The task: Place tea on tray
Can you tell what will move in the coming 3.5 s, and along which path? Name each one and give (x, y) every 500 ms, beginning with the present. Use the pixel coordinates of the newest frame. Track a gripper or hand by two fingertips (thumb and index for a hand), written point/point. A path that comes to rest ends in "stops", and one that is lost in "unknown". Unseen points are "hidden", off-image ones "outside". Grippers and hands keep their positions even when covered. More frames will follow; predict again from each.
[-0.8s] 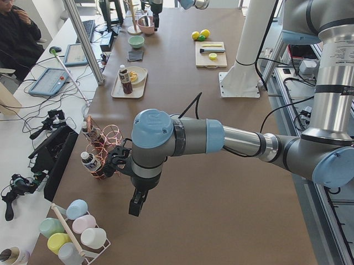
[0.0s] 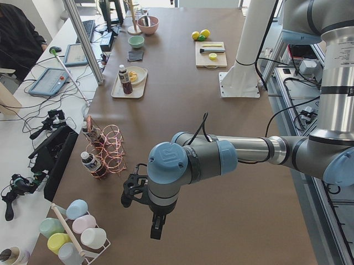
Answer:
hand on the left: outside outside outside outside (30, 66)/(31, 70) (28, 62)/(29, 66) (25, 56)/(25, 60) (23, 52)/(23, 56)
robot's left gripper: (157, 233)/(163, 206) (157, 236)/(161, 208) (153, 219)/(156, 194) (142, 200)/(148, 179) (137, 196)/(145, 176) (137, 196)/(145, 176) (139, 198)/(146, 177) (141, 201)/(147, 180)
robot's right gripper: (171, 6)/outside (176, 4)/outside (180, 2)/outside (180, 4)/outside stops

